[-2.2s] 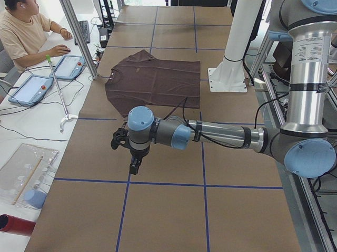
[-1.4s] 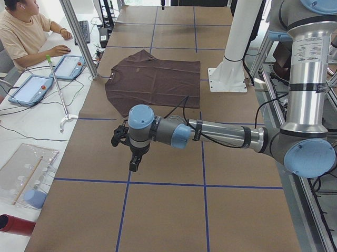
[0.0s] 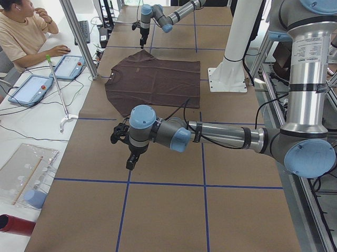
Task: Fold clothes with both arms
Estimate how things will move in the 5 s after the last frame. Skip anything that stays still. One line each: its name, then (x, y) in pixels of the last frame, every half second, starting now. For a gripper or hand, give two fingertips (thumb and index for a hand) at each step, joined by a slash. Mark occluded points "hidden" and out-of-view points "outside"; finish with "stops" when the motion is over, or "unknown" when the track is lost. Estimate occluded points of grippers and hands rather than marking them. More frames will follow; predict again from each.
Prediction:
hand on the left: (36, 13)/(35, 10) (37, 11)/(32, 4) (37, 11)/(32, 3) (38, 11)/(33, 3) (38, 12)/(33, 4) (38, 12)/(33, 4) stops
robot's left gripper: (132, 167)/(140, 151) (131, 167)/(140, 151) (131, 167)/(140, 151) (131, 167)/(140, 151) (131, 167)/(140, 151) (131, 167)/(140, 151) (131, 167)/(140, 151) (130, 162)/(139, 146) (130, 139)/(137, 124) (125, 122)/(129, 109) (120, 121)/(123, 110)
robot's right gripper: (142, 49)/(145, 45) (142, 51)/(144, 47) (143, 52)/(145, 48) (143, 52)/(145, 49) (143, 52)/(145, 50) (142, 51)/(142, 51) (137, 55)/(137, 55) (135, 64)/(136, 63) (137, 62)/(140, 58) (145, 45)/(148, 43) (147, 34)/(151, 32)

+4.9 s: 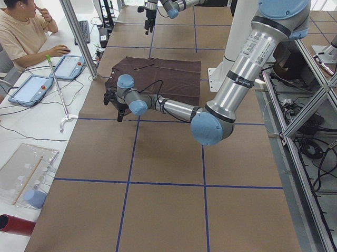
robot's left gripper: (120, 121)/(123, 109) (123, 118)/(125, 109) (123, 117)/(125, 110) (124, 113)/(125, 111) (124, 98)/(124, 97) (126, 90)/(126, 90) (127, 88)/(128, 87) (141, 84)/(142, 75) (152, 88)/(152, 78) (153, 91)/(153, 80) (154, 90)/(154, 80)
robot's right gripper: (147, 35)/(151, 33) (148, 33)/(152, 31) (148, 33)/(152, 31) (148, 33)/(152, 31) (148, 33)/(152, 31) (148, 33)/(152, 31) (148, 33)/(152, 31) (152, 41)/(156, 38) (175, 58)/(179, 54) (190, 64)/(195, 60) (196, 63)/(201, 59)

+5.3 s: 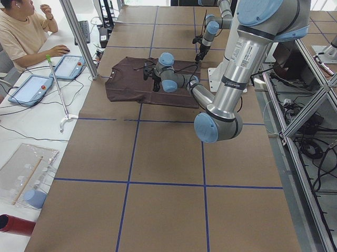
dark brown T-shirt: (153, 82) (153, 82) (153, 82) (153, 82) (153, 82) (153, 82) (154, 82) (156, 81) (159, 80) (157, 81) (151, 81)
hand on the left: (43, 11)/(41, 6) (42, 11)/(39, 6) (41, 11)/(37, 6) stops
robot's left gripper: (154, 90)/(154, 80) (154, 90)/(154, 79) (157, 89)/(156, 79) (181, 99)/(178, 88) (196, 106)/(192, 97) (199, 109)/(195, 101) (198, 108)/(197, 105) (199, 99)/(199, 99) (209, 85)/(209, 84) (200, 83)/(200, 83) (164, 88)/(164, 88)
robot's right gripper: (197, 64)/(201, 60) (199, 63)/(200, 62) (200, 60)/(200, 60) (198, 58)/(199, 58) (198, 58)/(198, 58) (198, 57)/(198, 57) (197, 56)/(198, 56) (197, 56)/(197, 56) (200, 50)/(201, 49) (190, 46)/(190, 45) (164, 48)/(164, 48)

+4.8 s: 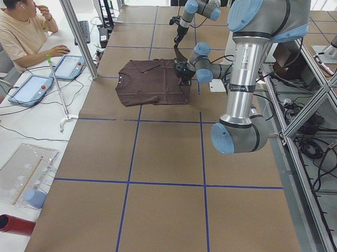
dark brown T-shirt: (153, 81) (148, 82) (144, 82) stops
hand on the left: (39, 12)/(35, 6) (39, 12)/(35, 6) (38, 12)/(35, 6) (38, 12)/(35, 6) (39, 12)/(35, 6) (39, 12)/(35, 6) (39, 12)/(35, 6) (41, 12)/(38, 6) (42, 13)/(42, 7) stops
robot's left gripper: (180, 85)/(180, 85) (150, 90)/(150, 90) (138, 94)/(138, 94) (132, 99)/(132, 99) (129, 100)/(129, 100) (127, 99)/(127, 96) (129, 97)/(129, 92) stops
robot's right gripper: (175, 47)/(176, 47) (153, 49)/(154, 49) (139, 52)/(139, 52) (133, 55)/(133, 55) (132, 57)/(132, 57) (130, 59)/(133, 56) (141, 57)/(145, 54) (157, 57)/(161, 54) (162, 59)/(166, 57) stops

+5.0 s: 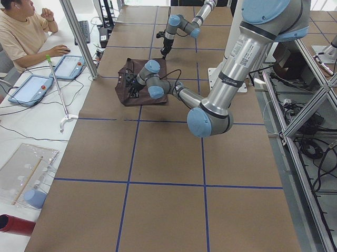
dark brown T-shirt: (142, 82) (159, 77) (175, 71) (177, 71) (178, 71) (178, 71) (178, 71) (178, 71) (169, 76) (160, 81) (155, 83)
hand on the left: (42, 15)/(43, 9) (43, 17)/(42, 13) (43, 19)/(41, 16) (44, 21)/(45, 21) (45, 24)/(48, 26) (39, 23)/(41, 24) (32, 21)/(32, 20) (25, 19)/(23, 16) outside outside outside
hand on the right: (64, 47)/(70, 49) (53, 35)/(58, 35) (42, 24)/(46, 22) (28, 21)/(32, 17) (14, 19)/(17, 12) (15, 19)/(18, 12) (19, 19)/(23, 14) (23, 19)/(28, 15) (20, 19)/(23, 14) (17, 18)/(18, 13) (16, 18)/(16, 11)
robot's left gripper: (130, 98)/(129, 92) (132, 91)/(132, 86) (139, 84)/(139, 79) (153, 86)/(150, 78) (170, 93)/(167, 86) (181, 96)/(178, 90) (183, 98)/(181, 92) (179, 94)/(179, 94) (165, 93)/(165, 93) (134, 89)/(134, 89) (125, 88)/(123, 81)
robot's right gripper: (164, 59)/(164, 59) (179, 55)/(179, 55) (207, 52)/(207, 52) (203, 51)/(206, 49) (184, 47)/(190, 45) (179, 50)/(185, 48) (178, 50)/(184, 49) (178, 50)/(184, 48) (178, 50)/(184, 48) (176, 49)/(182, 48) (173, 55)/(179, 53)

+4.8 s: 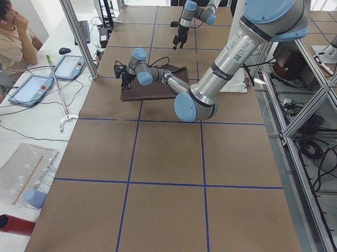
robot's left gripper: (123, 88)/(123, 87) (130, 87)/(128, 79) (134, 88)/(132, 80) (135, 88)/(133, 80) (135, 86)/(133, 78) (136, 79)/(135, 70) (127, 72)/(127, 59) (114, 67)/(115, 54) (113, 66)/(115, 52) (117, 69)/(119, 56) (122, 85)/(123, 72)
robot's right gripper: (174, 50)/(180, 49) (174, 63)/(179, 60) (180, 70)/(181, 63) (182, 69)/(181, 61) (182, 62)/(180, 55) (178, 61)/(178, 54) (175, 59)/(176, 53) (171, 59)/(172, 53) (171, 61)/(173, 56) (172, 64)/(175, 60) (174, 68)/(179, 64)

